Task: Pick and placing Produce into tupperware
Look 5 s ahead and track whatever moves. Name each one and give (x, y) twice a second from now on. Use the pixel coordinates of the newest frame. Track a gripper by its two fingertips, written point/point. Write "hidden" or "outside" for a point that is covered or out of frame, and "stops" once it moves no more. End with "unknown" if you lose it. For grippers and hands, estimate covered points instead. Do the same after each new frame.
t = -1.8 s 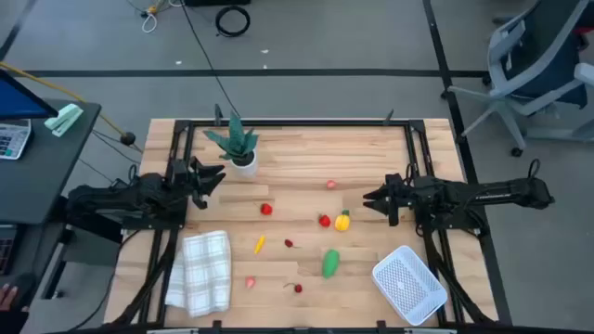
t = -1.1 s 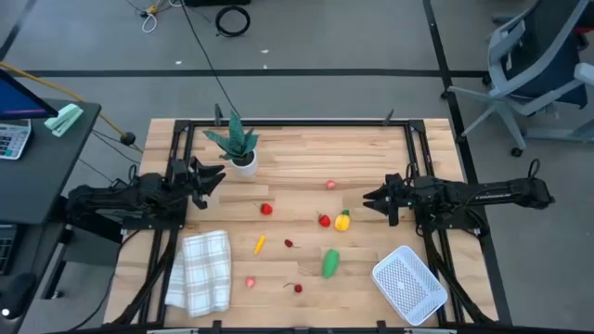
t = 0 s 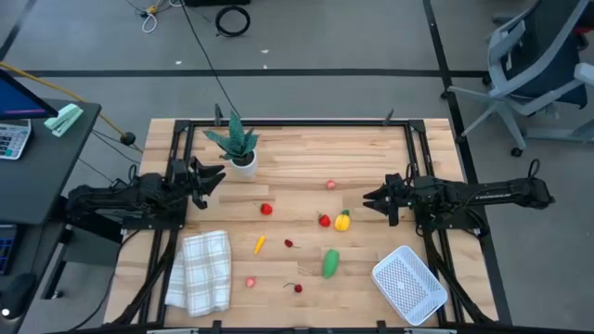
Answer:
robot's left gripper: (224, 167)/(225, 174) (221, 164)/(221, 170) (220, 164)/(216, 165) (221, 167)/(217, 168) (225, 171)/(223, 173) (227, 175)/(225, 177) (228, 177)/(227, 178) (230, 185)/(227, 186) stops
robot's right gripper: (362, 204)/(362, 197) (362, 200)/(362, 195) (364, 186)/(363, 185) (410, 165)/(400, 153) (343, 191)/(344, 176) (339, 230)/(330, 215) (333, 265)/(319, 251) (330, 280)/(316, 266) (332, 278)/(319, 265) (338, 272)/(325, 261) (341, 266)/(329, 256)

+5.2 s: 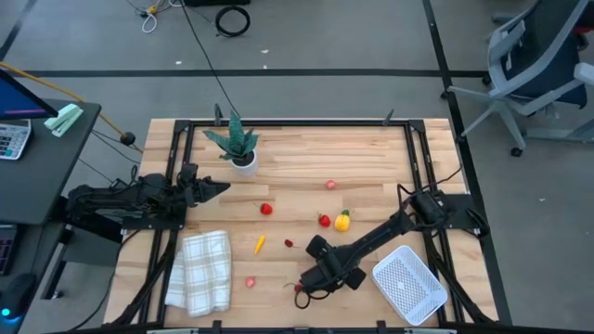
green toy cucumber: hidden hidden hidden hidden hidden hidden (395, 293) (386, 293) stops
white perforated plastic basket: (409, 285) (409, 285) (409, 285) (409, 285) (409, 285) (408, 285) (407, 286) (399, 290) stops
robot's right gripper: (340, 265)/(327, 254) (335, 260)/(327, 250) (318, 237)/(316, 223) (359, 263)/(367, 251) (389, 286)/(401, 277) (383, 291)/(395, 283) (383, 290)/(397, 280) (372, 297)/(386, 286) (353, 251)/(364, 237) (339, 212)/(357, 209) (343, 224)/(359, 222)

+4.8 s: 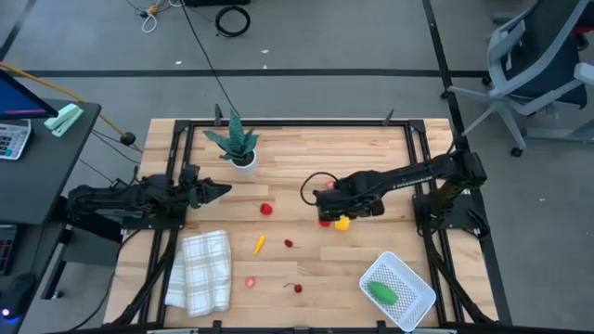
robot's right gripper: (338, 216)/(355, 214) (342, 218)/(358, 217) (332, 216)/(348, 215) (330, 219)/(345, 215) (323, 214)/(340, 214) (322, 206)/(338, 210) (325, 212)/(340, 219) (329, 208)/(343, 216) (334, 203)/(349, 210) stops

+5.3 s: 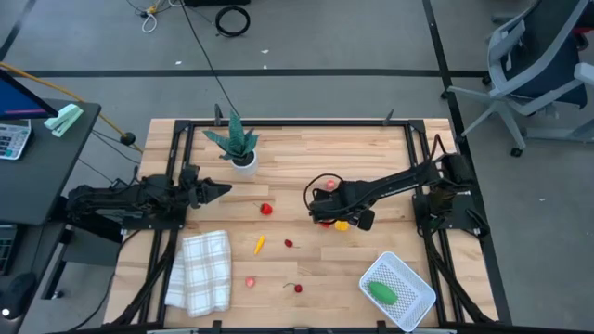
robot's right gripper: (332, 209)/(346, 215) (334, 214)/(347, 220) (334, 213)/(347, 219) (333, 215)/(348, 218) (330, 214)/(353, 222) (334, 213)/(355, 225) (331, 207)/(353, 216) (330, 209)/(350, 219) (326, 207)/(346, 218) (326, 209)/(346, 218) (325, 218)/(347, 225)

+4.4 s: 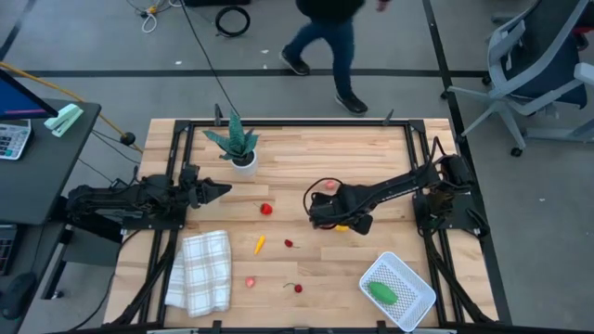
robot's right gripper: (326, 209)/(346, 219) (325, 216)/(346, 223) (327, 224)/(348, 232) (328, 224)/(349, 233) (333, 229)/(354, 240) (334, 222)/(354, 233) (333, 216)/(353, 224) (332, 218)/(352, 226) (333, 219)/(351, 226) (334, 221)/(347, 226) (331, 225)/(343, 229)

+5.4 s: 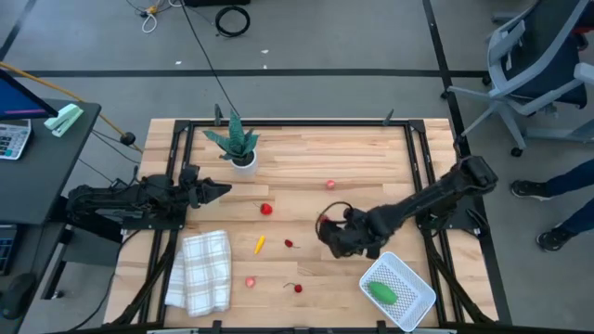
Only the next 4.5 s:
robot's right gripper: (331, 242)/(343, 247) (344, 261)/(356, 266) (381, 281)/(396, 282) (385, 280)/(400, 281) (380, 279)/(394, 281) (376, 281)/(394, 283) (376, 284)/(395, 287) (348, 239)/(366, 238) (326, 219)/(340, 211) (317, 221)/(330, 214)

